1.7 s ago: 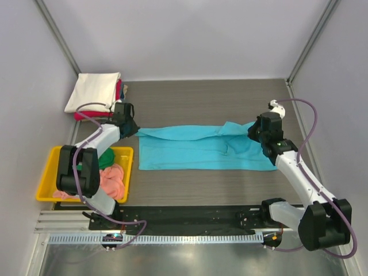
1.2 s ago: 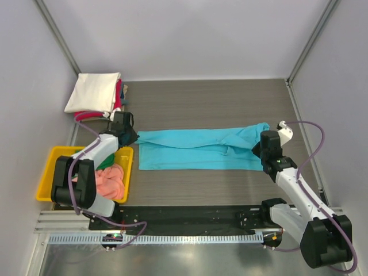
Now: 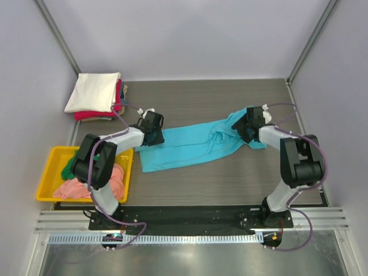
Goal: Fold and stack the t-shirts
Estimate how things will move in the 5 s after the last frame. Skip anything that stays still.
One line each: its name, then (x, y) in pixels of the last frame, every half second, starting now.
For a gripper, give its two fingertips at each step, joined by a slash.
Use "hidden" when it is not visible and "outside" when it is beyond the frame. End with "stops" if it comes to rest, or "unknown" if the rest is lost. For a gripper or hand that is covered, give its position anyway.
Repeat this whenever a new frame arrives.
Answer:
turquoise t-shirt: (200, 141) (197, 138) (198, 140) (199, 139) (202, 138) (204, 137) (204, 137) (204, 137) (204, 137) (205, 138) (206, 134)
robot's left gripper: (158, 143)/(162, 142) (184, 164)/(188, 163) (201, 180)/(206, 180) (200, 183)/(205, 182) (180, 182)/(186, 181) (171, 174)/(181, 174) (170, 183)/(182, 183) (176, 187)/(187, 187) (178, 189)/(187, 188) (184, 190)/(184, 190) (186, 174)/(186, 174)
robot's right gripper: (233, 129)/(241, 137) (206, 98)/(211, 103) (185, 93)/(193, 97) (186, 93)/(195, 97) (206, 91)/(214, 97) (201, 89)/(212, 96) (230, 131)/(245, 138) (224, 176)/(236, 183) (221, 185)/(226, 187) (225, 187)/(225, 188) (227, 175)/(227, 175)

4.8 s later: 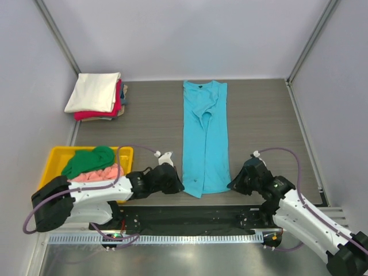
turquoise t-shirt: (206, 138) (205, 125) (205, 119) (205, 117) (205, 117) (205, 117) (205, 117) (205, 117) (205, 117) (204, 123) (199, 140)
robot's left gripper: (184, 187)/(184, 187) (182, 150)/(182, 150) (183, 127)/(183, 127) (185, 119)/(185, 119) (184, 111)/(187, 110) (172, 120)/(178, 118) (175, 154)/(181, 152) (179, 150)/(187, 148) (184, 149)/(187, 148) (183, 153)/(183, 153) (175, 166)/(175, 166)
robot's right gripper: (228, 186)/(228, 186) (227, 153)/(227, 153) (229, 130)/(229, 131) (227, 122)/(228, 122) (223, 113)/(229, 116) (228, 115)/(238, 120) (224, 152)/(233, 157) (222, 147)/(229, 151) (226, 150)/(226, 150) (228, 154)/(228, 154) (234, 162)/(234, 162)

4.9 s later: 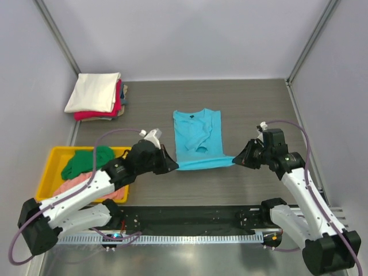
turquoise t-shirt: (199, 140) (198, 141) (196, 142) (196, 139) (196, 136) (200, 131) (203, 129) stops
robot's left gripper: (178, 165)/(178, 165) (170, 151)/(170, 151) (166, 137)/(166, 137) (168, 121)/(168, 121) (170, 118)/(170, 118) (174, 111)/(174, 111) (166, 113)/(175, 108) (173, 116)/(181, 112) (178, 117)/(184, 114) (182, 118)/(189, 115) (191, 119)/(193, 118)
robot's right gripper: (234, 160)/(234, 160) (232, 146)/(232, 146) (226, 134)/(226, 134) (222, 120)/(222, 120) (220, 116)/(220, 116) (222, 112)/(223, 112) (226, 109)/(234, 114) (233, 118)/(244, 123) (230, 117)/(243, 124) (222, 121)/(231, 126) (223, 122)/(224, 122)

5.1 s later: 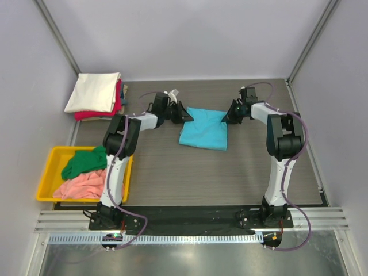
turquoise t-shirt: (204, 129) (196, 126) (166, 116) (134, 102) (121, 90) (114, 82) (107, 83) (102, 82) (102, 86) (103, 90) (102, 92)
robot's left gripper: (193, 119)/(194, 119) (186, 115)/(186, 115) (158, 104)/(158, 104) (133, 85)/(133, 85) (120, 76)/(120, 76) (108, 64)/(108, 64) (101, 65)/(101, 65) (95, 67)/(95, 67) (90, 68)/(90, 68) (82, 69)/(82, 69) (70, 74)/(83, 69)
robot's right gripper: (223, 121)/(224, 122) (221, 122)/(230, 126) (225, 126)/(235, 131) (224, 127)/(235, 132) (224, 127)/(234, 132) (222, 127)/(232, 132) (220, 128)/(230, 133) (218, 131)/(228, 136) (217, 133)/(227, 138) stops

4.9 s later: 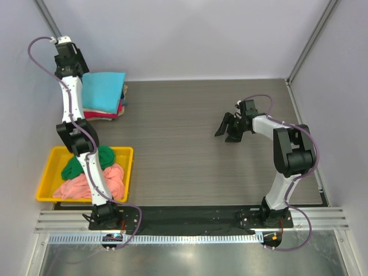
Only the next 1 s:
robot's left gripper: (71, 72)/(82, 68) (74, 81)/(89, 75) (69, 83)/(88, 74)

